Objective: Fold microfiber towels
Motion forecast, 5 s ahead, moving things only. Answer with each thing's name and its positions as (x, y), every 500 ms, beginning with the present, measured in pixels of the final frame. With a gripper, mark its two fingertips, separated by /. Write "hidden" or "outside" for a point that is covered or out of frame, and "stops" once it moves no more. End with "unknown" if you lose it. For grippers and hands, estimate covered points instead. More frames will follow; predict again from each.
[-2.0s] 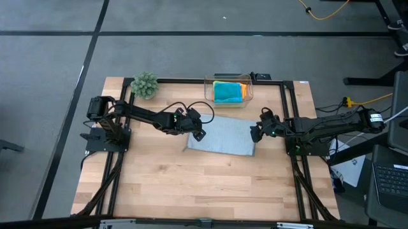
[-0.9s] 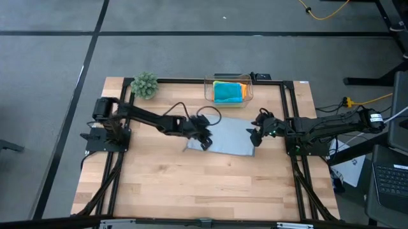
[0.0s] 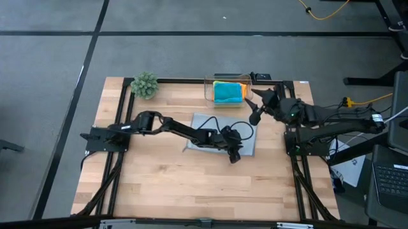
light blue microfiber towel: (222, 135) (222, 142) (213, 156) (202, 148) (198, 146) stops
robot's left gripper: (242, 145)/(243, 147) (235, 153)/(236, 155) (217, 178)/(217, 179) (199, 162)/(199, 163) (199, 168)/(200, 172) (198, 174)/(200, 178) (199, 181)/(200, 185) (182, 188)/(184, 192) (178, 182)/(180, 185) (190, 183)/(193, 189) (193, 179)/(196, 184)
robot's right gripper: (244, 98)/(251, 90) (246, 102)/(253, 93) (250, 106)/(256, 98) (252, 109)/(258, 101) (248, 122)/(252, 113) (248, 123)/(251, 114) (247, 130)/(249, 121) (245, 131)/(247, 122) (243, 134)/(245, 125) stops

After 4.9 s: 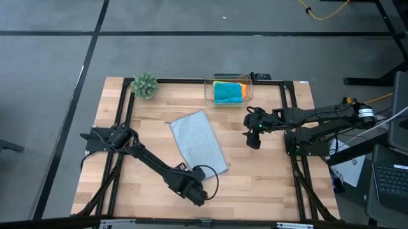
robot's left gripper: (192, 180)/(196, 185) (192, 177)/(196, 182) (192, 180)/(192, 180) (192, 181)/(192, 181) (193, 182)/(195, 185) (190, 184)/(193, 189) (192, 176)/(194, 180) (190, 176)/(192, 180) (198, 176)/(201, 180) (201, 180)/(203, 185) (200, 184)/(202, 188)
robot's right gripper: (243, 134)/(245, 125) (243, 134)/(245, 125) (243, 134)/(245, 125) (243, 134)/(245, 125) (243, 134)/(245, 125) (243, 134)/(245, 125) (243, 134)/(245, 125) (243, 134)/(245, 125) (243, 136)/(245, 127) (246, 168)/(240, 160) (237, 179)/(231, 171)

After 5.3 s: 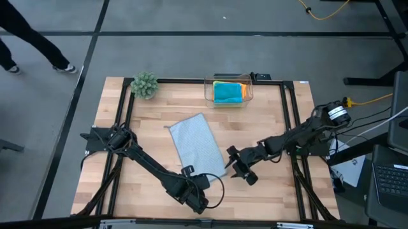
light blue microfiber towel: (198, 149) (198, 149) (198, 149) (198, 150) (197, 150) (197, 150) (197, 149) (198, 150) (203, 158) (206, 164) (205, 159)
robot's left gripper: (200, 184)/(202, 189) (200, 184)/(202, 189) (194, 183)/(197, 189) (196, 185)/(199, 191) (195, 183)/(197, 189) (191, 179)/(193, 185) (191, 178)/(193, 182) (193, 179)/(193, 179) (201, 191)/(201, 191) (199, 191)/(199, 191) (191, 169)/(191, 169)
robot's right gripper: (231, 178)/(225, 169) (226, 175)/(221, 167) (226, 176)/(221, 167) (226, 176)/(222, 167) (226, 176)/(222, 167) (224, 175)/(222, 166) (223, 171)/(222, 166) (223, 168)/(223, 168) (227, 177)/(227, 177) (226, 177)/(226, 176) (218, 151)/(218, 151)

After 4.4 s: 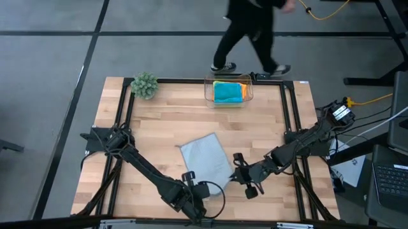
light blue microfiber towel: (207, 165) (205, 160) (204, 156) (204, 153) stops
robot's left gripper: (202, 195)/(202, 195) (191, 174)/(191, 174) (192, 162)/(192, 162) (186, 153)/(186, 153) (186, 149)/(187, 152) (176, 147)/(178, 151) (180, 157)/(182, 162) (176, 155)/(178, 159) (187, 144)/(187, 147) (186, 137)/(187, 139) (186, 137)/(186, 139)
robot's right gripper: (228, 182)/(228, 181) (220, 156)/(220, 155) (213, 144)/(213, 144) (212, 137)/(212, 136) (211, 138)/(212, 133) (215, 131)/(217, 124) (244, 135)/(244, 129) (263, 147)/(263, 140) (258, 166)/(256, 160) (251, 163)/(249, 156) (233, 157)/(232, 150)

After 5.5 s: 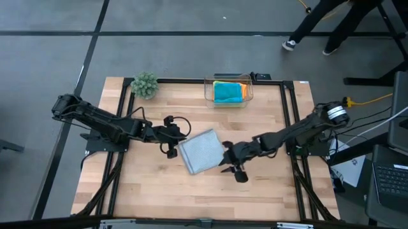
light blue microfiber towel: (203, 151) (203, 151) (203, 151) (203, 145) (203, 137) (203, 137) (204, 138) (209, 140) stops
robot's left gripper: (186, 137)/(186, 139) (185, 137)/(186, 138) (185, 136)/(186, 138) (185, 136)/(186, 138) (185, 136)/(186, 138) (185, 136)/(186, 138) (186, 135)/(186, 136) (185, 135)/(186, 137) (190, 141)/(190, 143) (194, 142)/(194, 145) (196, 139)/(197, 144)
robot's right gripper: (222, 172)/(220, 166) (218, 176)/(216, 170) (219, 167)/(218, 160) (224, 152)/(224, 147) (221, 131)/(220, 125) (204, 144)/(205, 138) (203, 152)/(204, 146) (218, 156)/(217, 150) (231, 147)/(230, 141) (257, 141)/(256, 137) (273, 139)/(273, 136)

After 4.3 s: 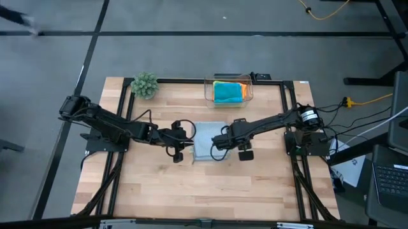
robot's left gripper: (193, 142)/(193, 144) (195, 140)/(196, 144) (196, 140)/(197, 144) (196, 140)/(197, 144) (196, 140)/(196, 144) (196, 140)/(196, 144) (196, 138)/(196, 146) (198, 146)/(198, 154) (200, 151)/(199, 158) (198, 157)/(196, 164) (199, 156)/(197, 164)
robot's right gripper: (245, 143)/(244, 138) (271, 137)/(271, 134) (267, 142)/(268, 140) (252, 152)/(253, 145) (245, 154)/(245, 144) (246, 154)/(244, 144) (246, 154)/(244, 144) (239, 156)/(236, 146) (232, 161)/(228, 152) (227, 158)/(223, 149) (227, 159)/(224, 150)

